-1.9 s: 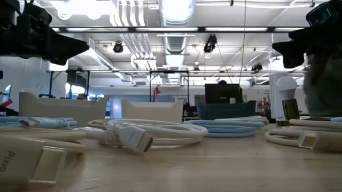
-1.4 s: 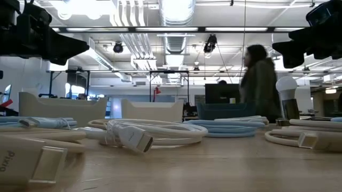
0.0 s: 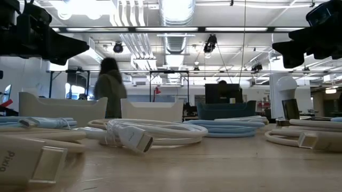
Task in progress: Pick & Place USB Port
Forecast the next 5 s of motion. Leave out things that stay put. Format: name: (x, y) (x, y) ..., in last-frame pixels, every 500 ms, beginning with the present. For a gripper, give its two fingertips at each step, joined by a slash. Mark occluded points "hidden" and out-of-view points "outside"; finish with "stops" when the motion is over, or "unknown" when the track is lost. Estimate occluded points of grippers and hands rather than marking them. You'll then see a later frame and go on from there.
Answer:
robot's left gripper: (87, 53)/(85, 51) (87, 53)/(85, 51) (87, 53)/(85, 51) (87, 53)/(85, 51) (87, 53)/(85, 51) (87, 53)/(85, 51) (87, 53)/(85, 51) (87, 51)/(85, 49) (87, 48)/(85, 45) (87, 29)/(85, 25) (100, 23)/(100, 20)
robot's right gripper: (288, 36)/(273, 47) (288, 37)/(273, 47) (288, 37)/(273, 47) (288, 37)/(273, 47) (288, 37)/(273, 47) (288, 37)/(273, 47) (288, 35)/(273, 47) (288, 29)/(273, 40) (288, 8)/(273, 22) (274, 10)/(264, 23) (246, 19)/(241, 30)

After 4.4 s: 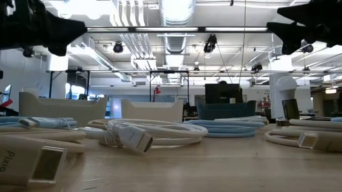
coiled blue cable: (222, 129) (222, 129) (222, 129) (222, 129) (222, 129) (218, 127) (214, 113) (215, 82) (228, 70) (227, 92) (226, 106)
robot's left gripper: (87, 33)/(85, 29) (97, 23)/(96, 20) (114, 23)/(114, 20) (123, 33)/(123, 30) (126, 45)/(127, 43) (126, 46)/(127, 45) stops
robot's right gripper: (276, 12)/(266, 25) (254, 16)/(248, 27) (224, 33)/(222, 41) (221, 82)/(221, 86) (212, 116)/(213, 116) (211, 132)/(212, 130) (213, 116)/(213, 116) (219, 73)/(220, 72) (237, 62)/(238, 61) (236, 83)/(238, 82) (236, 98)/(237, 97)

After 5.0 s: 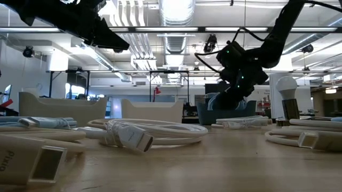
coiled beige cable: (120, 127) (120, 127) (120, 127) (120, 127) (120, 127) (120, 127) (120, 127) (123, 125) (133, 92) (111, 68) (88, 73)
robot's left gripper: (126, 47)/(127, 46) (126, 47)/(127, 46) (126, 47)/(127, 46) (126, 47)/(127, 46) (126, 55)/(127, 50) (127, 92)/(128, 93) (129, 117)/(130, 120) (128, 125)/(128, 125) (139, 89)/(139, 89) (107, 56)/(108, 56) (85, 60)/(86, 61)
robot's right gripper: (236, 98)/(237, 97) (234, 98)/(238, 94) (230, 98)/(238, 91) (223, 82)/(231, 77) (211, 78)/(217, 79) (210, 85)/(216, 85) stops

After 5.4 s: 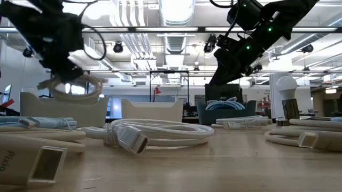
coiled beige cable: (74, 89) (64, 101) (66, 107) (68, 110) stops
coiled white cable: (152, 134) (152, 134) (152, 134) (152, 134) (152, 134) (153, 134) (154, 134) (155, 134) (152, 129) (160, 110) (159, 62)
robot's left gripper: (69, 75)/(70, 76) (58, 86)/(60, 88) (67, 76)/(73, 81) (91, 66)/(97, 68) (132, 70)/(135, 66) (154, 92)/(155, 88) (154, 123)/(153, 121) (159, 110)/(158, 105) (153, 137)/(153, 136) (164, 95)/(164, 95) (150, 48)/(151, 48)
robot's right gripper: (210, 85)/(216, 85) (210, 85)/(216, 85) (210, 85)/(216, 86) (208, 83)/(213, 86) (207, 78)/(211, 83) stops

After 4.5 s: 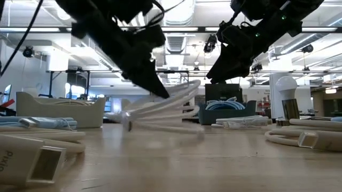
coiled white cable: (160, 110) (159, 62) (154, 80) (155, 99) (156, 103) (154, 105) (152, 107) stops
coiled white cable: (242, 122) (242, 122) (242, 122) (242, 122) (242, 122) (242, 122) (242, 122) (242, 122) (243, 122) (245, 120) (226, 112)
robot's left gripper: (164, 95)/(164, 95) (150, 48)/(151, 48) (141, 63)/(142, 63) (145, 84)/(145, 84) (143, 87)/(146, 89) (138, 75)/(143, 80) (142, 83)/(148, 88) (149, 69)/(154, 72) (149, 63)/(154, 66) (149, 64)/(154, 67) (143, 45)/(149, 48)
robot's right gripper: (207, 78)/(211, 83) (207, 78)/(211, 83) (207, 78)/(211, 83) (208, 80)/(212, 84) (210, 82)/(213, 86) (216, 92)/(220, 94) (231, 110)/(235, 111) (236, 115)/(240, 116) (246, 131)/(249, 130) (244, 129)/(245, 129) (214, 93)/(214, 95)

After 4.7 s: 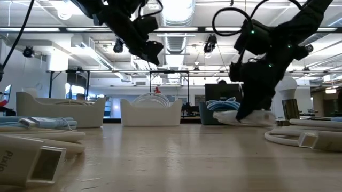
coiled white cable: (245, 118) (213, 108) (181, 98) (156, 92) (156, 98) stops
robot's left gripper: (150, 59)/(155, 63) (138, 38)/(144, 41) (130, 32)/(136, 35) (124, 40)/(130, 43) (124, 41)/(130, 43) (124, 41)/(130, 43) (124, 41)/(130, 43) (124, 41)/(130, 43) (124, 41)/(130, 43) (124, 43)/(130, 46) (122, 47)/(127, 50)
robot's right gripper: (238, 120)/(238, 121) (195, 70)/(195, 71) (147, 77)/(149, 77) (145, 98)/(147, 97) (145, 102)/(150, 101) (134, 98)/(141, 97) (138, 101)/(144, 100) (146, 105)/(147, 105) (142, 103)/(147, 101) (158, 77)/(163, 76) (218, 66)/(219, 70)

